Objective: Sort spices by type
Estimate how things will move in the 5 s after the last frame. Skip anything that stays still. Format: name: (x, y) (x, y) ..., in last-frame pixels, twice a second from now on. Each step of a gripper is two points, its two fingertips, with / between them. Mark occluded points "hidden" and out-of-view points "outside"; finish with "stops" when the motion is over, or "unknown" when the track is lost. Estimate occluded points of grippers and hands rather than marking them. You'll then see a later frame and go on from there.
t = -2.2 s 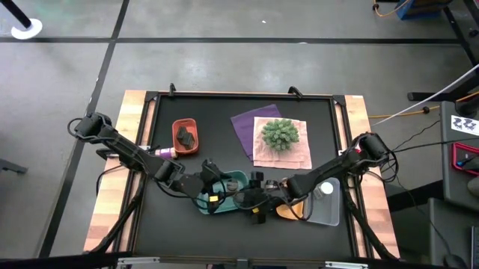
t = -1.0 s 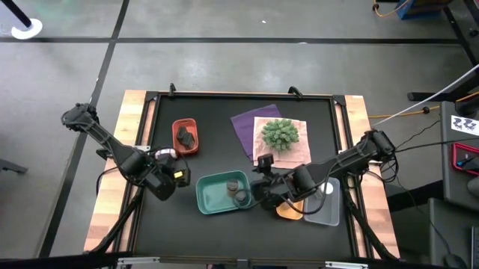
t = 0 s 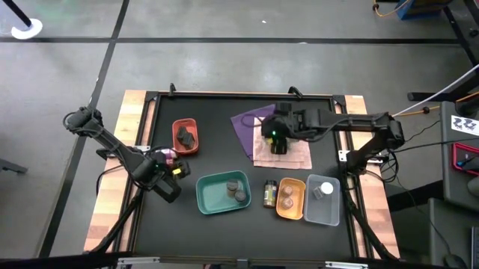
robot's left gripper: (171, 177)/(184, 172) (167, 173)/(178, 165) (162, 169)/(172, 159) (162, 171)/(170, 160) (163, 179)/(171, 168) (162, 179)/(173, 171) (161, 178)/(172, 171) (159, 177)/(171, 170) (156, 174)/(168, 167) (150, 170)/(163, 163) (146, 166)/(157, 158)
robot's right gripper: (270, 134)/(271, 120) (270, 120)/(274, 107) stops

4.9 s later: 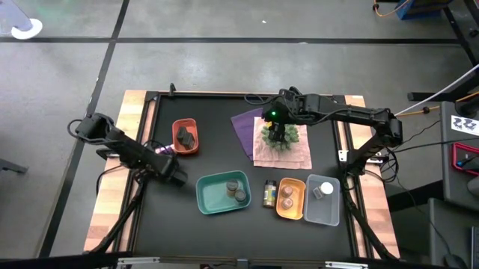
red spice jar with black cap: hidden hidden (156, 169) (158, 171) (161, 172) hidden hidden hidden hidden (180, 164) (182, 164)
robot's left gripper: (147, 167)/(159, 159) (149, 167)/(160, 159) (147, 166)/(159, 158) (152, 167)/(163, 159) (155, 169)/(166, 161) (159, 171)/(170, 163) (163, 175)/(172, 168) (169, 172)/(177, 169) (179, 171)/(187, 170) (182, 172)/(190, 172) (183, 171)/(191, 171)

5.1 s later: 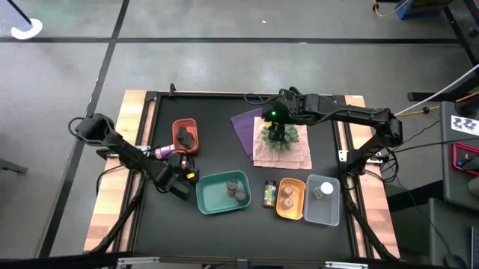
red spice jar with black cap: (183, 164) (183, 163) (186, 165) (198, 174) (212, 181) (218, 186) stops
robot's left gripper: (183, 171)/(191, 171) (184, 170)/(192, 172) (186, 170)/(192, 172) (200, 173)/(203, 178) (216, 179)/(219, 186) (221, 182)/(225, 190) stops
robot's right gripper: (270, 122)/(273, 108) (269, 121)/(273, 108) (275, 132)/(277, 118) (262, 148)/(260, 134) (238, 166)/(238, 151) (227, 173)/(229, 159) (225, 177)/(227, 163) (225, 179)/(226, 166) (225, 181)/(225, 171) stops

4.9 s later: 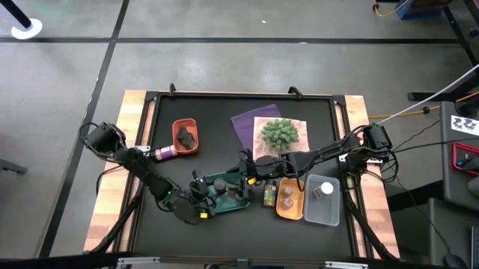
robot's left gripper: (224, 181)/(228, 189) (221, 181)/(225, 189) (222, 182)/(225, 190) (222, 182)/(226, 190) (224, 179)/(228, 189) (224, 179)/(228, 190) (220, 181)/(223, 192) (207, 170)/(210, 181) (189, 161)/(195, 164) (185, 164)/(191, 162) (173, 155)/(180, 149)
robot's right gripper: (226, 183)/(226, 174) (227, 182)/(227, 172) (228, 179)/(229, 169) (225, 181)/(225, 172) (224, 181)/(225, 172) (226, 181)/(227, 172) (229, 178)/(229, 169) (234, 176)/(234, 167) (237, 177)/(237, 167) stops

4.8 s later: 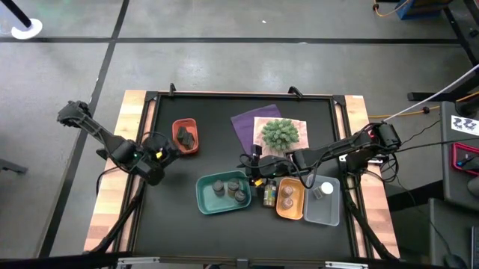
robot's left gripper: (177, 157)/(183, 151) (173, 152)/(180, 146) (167, 150)/(174, 143) (161, 154)/(166, 145) (163, 156)/(167, 146) (163, 155)/(166, 145) (163, 154)/(167, 143) (163, 157)/(165, 147) (161, 156)/(164, 146) (161, 160)/(164, 150) (162, 163)/(167, 154)

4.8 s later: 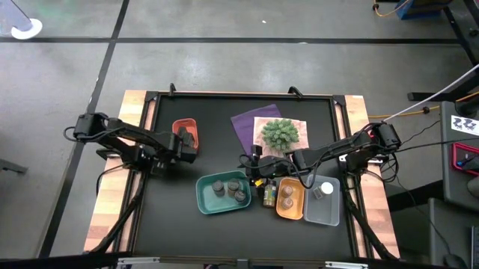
spice jar with purple label: hidden (164, 162) (162, 165) (160, 168) hidden hidden hidden hidden hidden hidden (187, 185)
robot's left gripper: (162, 161)/(166, 151) (160, 166)/(168, 158) (158, 166)/(168, 161) (158, 169)/(168, 166) (158, 171)/(169, 172) (158, 170)/(169, 170) (159, 169)/(170, 169) (162, 169)/(170, 169) (169, 172)/(176, 172) (175, 176)/(181, 177) (189, 186)/(194, 188)

